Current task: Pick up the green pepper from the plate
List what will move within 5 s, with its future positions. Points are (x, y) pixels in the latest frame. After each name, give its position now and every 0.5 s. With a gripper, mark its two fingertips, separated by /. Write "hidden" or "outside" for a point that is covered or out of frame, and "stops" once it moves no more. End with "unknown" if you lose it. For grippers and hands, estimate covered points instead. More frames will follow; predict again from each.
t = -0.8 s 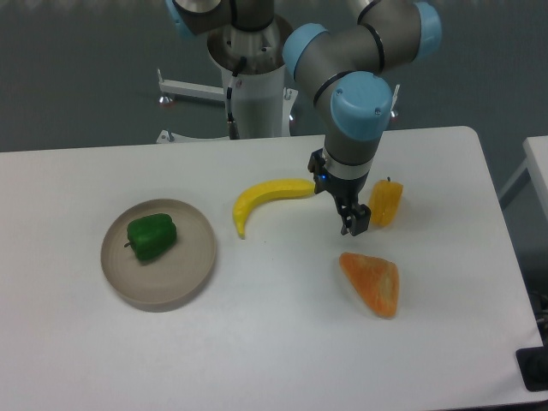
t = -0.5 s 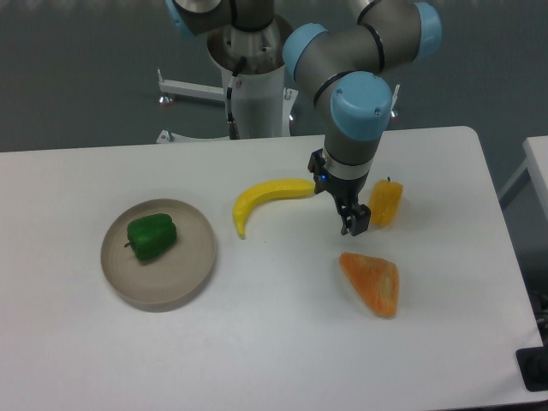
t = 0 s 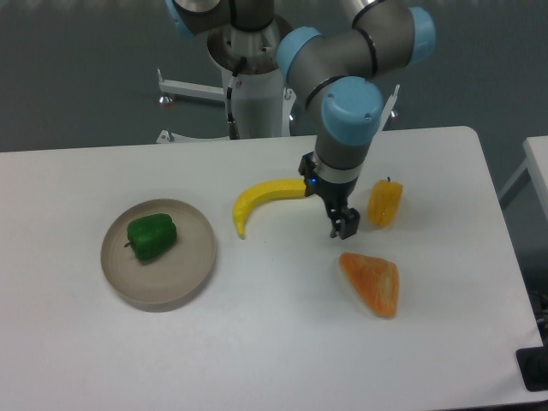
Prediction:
green pepper: (152, 237) (152, 237) (152, 237) (152, 237) (152, 237) (151, 236) (161, 235) (209, 229) (279, 213) (324, 200) (330, 199)
gripper: (332, 231)/(307, 193) (272, 227)/(247, 190) (212, 232)/(184, 198) (171, 246)/(147, 212) (161, 240)/(138, 205) (160, 248)/(137, 215) (149, 233)/(148, 232) (204, 235)/(202, 233) (274, 212)/(271, 210) (327, 199)/(324, 195) (331, 199)/(328, 194)

